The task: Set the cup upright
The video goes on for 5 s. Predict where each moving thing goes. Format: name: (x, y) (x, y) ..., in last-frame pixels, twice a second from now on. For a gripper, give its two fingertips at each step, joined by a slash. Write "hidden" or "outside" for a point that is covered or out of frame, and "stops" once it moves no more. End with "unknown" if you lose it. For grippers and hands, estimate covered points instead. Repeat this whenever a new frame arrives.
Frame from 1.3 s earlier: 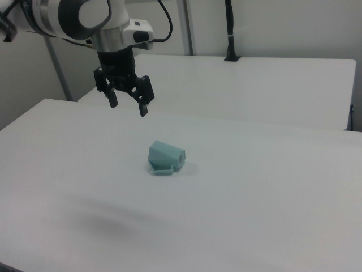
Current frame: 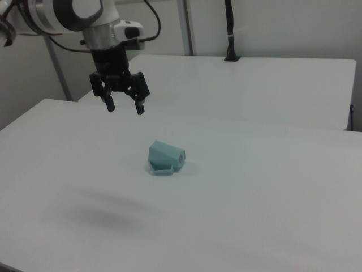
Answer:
teal mug: (166, 158) (166, 158) (166, 158) (166, 158) (166, 158) (166, 158) (166, 158) (167, 158) (169, 158) (163, 153) (152, 144)
gripper: (141, 112)/(114, 109) (141, 108)/(120, 112) (149, 114)/(137, 125) (151, 114)/(143, 128) (153, 127)/(145, 143) (156, 134)/(149, 149) (163, 137)/(156, 150) (164, 145)/(162, 150) (166, 145)/(165, 147) (167, 142)/(166, 143) (159, 124)/(159, 124)

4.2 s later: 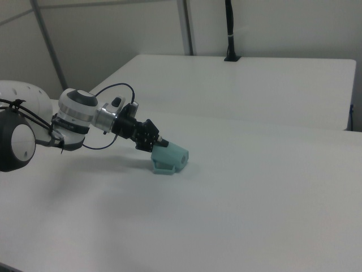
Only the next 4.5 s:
teal mug: (169, 158) (158, 149) (146, 139) (136, 132) (137, 149) (139, 165) stops
gripper: (167, 145)/(166, 147) (164, 134)/(163, 134) (158, 119)/(157, 119) (143, 122)/(142, 122) (145, 150)/(145, 149) (148, 161)/(147, 161) (151, 165)/(147, 161) (155, 158)/(142, 146) (147, 118)/(126, 109) (156, 111)/(130, 105)

